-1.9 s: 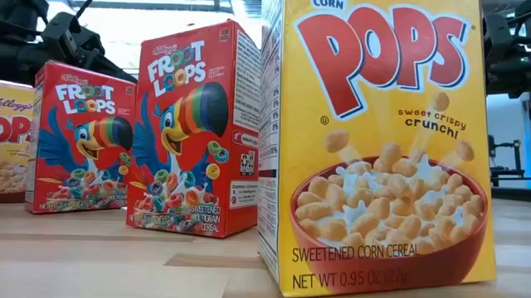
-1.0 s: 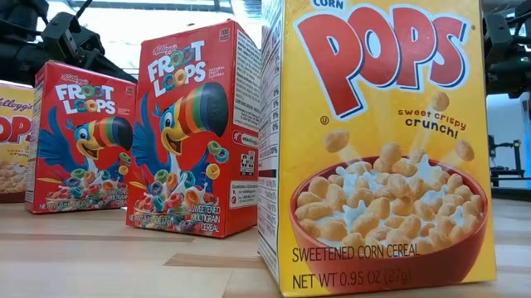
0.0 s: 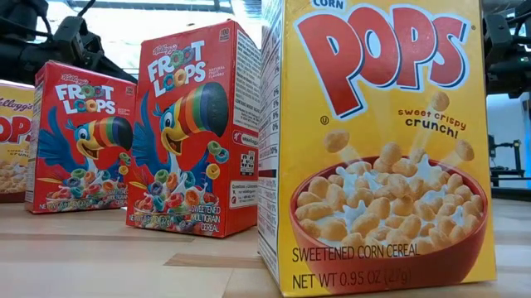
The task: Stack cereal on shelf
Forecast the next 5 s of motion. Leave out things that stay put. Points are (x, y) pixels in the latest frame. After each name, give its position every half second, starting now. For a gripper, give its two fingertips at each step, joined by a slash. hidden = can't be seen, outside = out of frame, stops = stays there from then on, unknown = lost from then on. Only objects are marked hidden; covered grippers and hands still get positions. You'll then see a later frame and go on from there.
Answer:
robot's left gripper: (144, 85)/(144, 85) (145, 87)/(145, 87) (145, 90)/(145, 90) (145, 90)/(145, 90) (145, 90)/(145, 90) (145, 89)/(145, 89) (139, 24)/outside outside outside outside outside
robot's right gripper: (410, 75)/(405, 98) (409, 62)/(405, 94) (409, 56)/(405, 91) (421, 13)/(408, 52) outside outside outside outside outside (182, 12)/(173, 28) (180, 107)/(172, 102)

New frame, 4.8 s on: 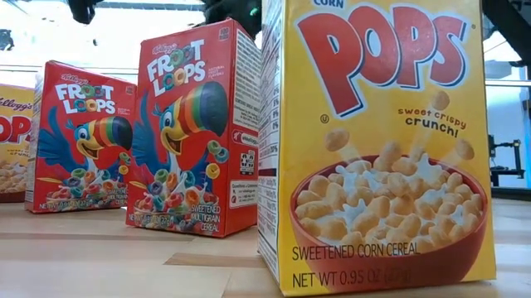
robot's left gripper: outside outside outside outside outside stops
robot's right gripper: (175, 73)/(167, 76) (183, 109)/(174, 102) (187, 133)/(175, 123) (203, 140)/(189, 133) (195, 114)/(187, 111) (195, 113)/(188, 113) stops

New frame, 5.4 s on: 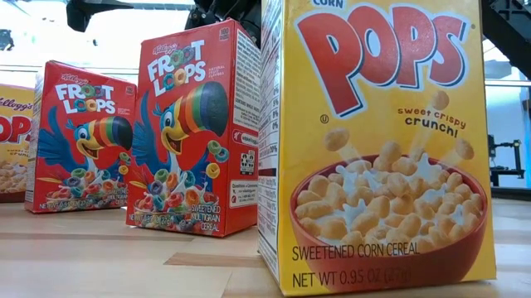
orange cereal box: hidden (173, 75) (196, 75) hidden hidden hidden hidden hidden hidden hidden hidden
robot's right gripper: (193, 116)/(189, 116) (191, 68)/(188, 72) (212, 22)/(212, 26) (235, 50)/(239, 51) (236, 74)/(241, 74) (236, 77)/(241, 77) (240, 76)/(245, 76) (239, 72)/(245, 72) (242, 65)/(246, 66) (240, 71)/(245, 72) (240, 71)/(247, 73)

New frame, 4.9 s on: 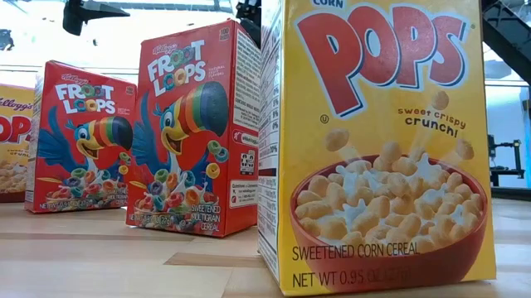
robot's left gripper: (131, 11)/outside (131, 11)/outside (131, 11)/outside (133, 8)/outside outside (132, 7)/outside (131, 12)/outside (130, 19)/outside stops
robot's right gripper: (240, 71)/(247, 73) (238, 71)/(246, 73) (245, 60)/(253, 62) outside outside outside outside (404, 38)/(353, 70) (402, 75)/(351, 98) (398, 77)/(352, 99) (393, 80)/(356, 97)

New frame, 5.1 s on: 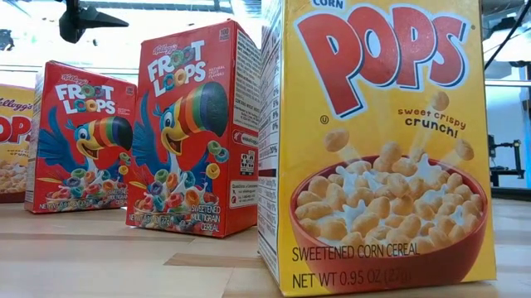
orange cereal box: hidden hidden (261, 7) (246, 39) hidden hidden hidden hidden hidden hidden hidden
robot's right gripper: (391, 81)/(357, 97) (369, 34)/(342, 56) outside (257, 5)/(264, 18) (238, 30)/(247, 39) (232, 60)/(242, 65) (235, 58)/(245, 63) (237, 60)/(248, 65) (234, 60)/(247, 66) (237, 44)/(251, 53) (278, 6)/(287, 12)

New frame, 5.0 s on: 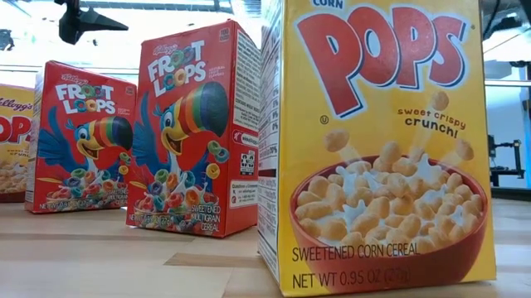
robot's left gripper: (130, 25)/outside (130, 25)/outside (128, 29)/outside (127, 31)/(135, 3) (127, 31)/(135, 3) (127, 31)/(135, 3) stops
robot's right gripper: (278, 6)/(287, 12) (264, 47)/(268, 50) (246, 75)/(248, 77) (247, 79)/(249, 80) (244, 82)/(245, 83) (236, 91)/(237, 92) (237, 90)/(239, 91) (238, 87)/(239, 88) (232, 74)/(233, 75) (234, 76)/(235, 76) (236, 77)/(238, 79)

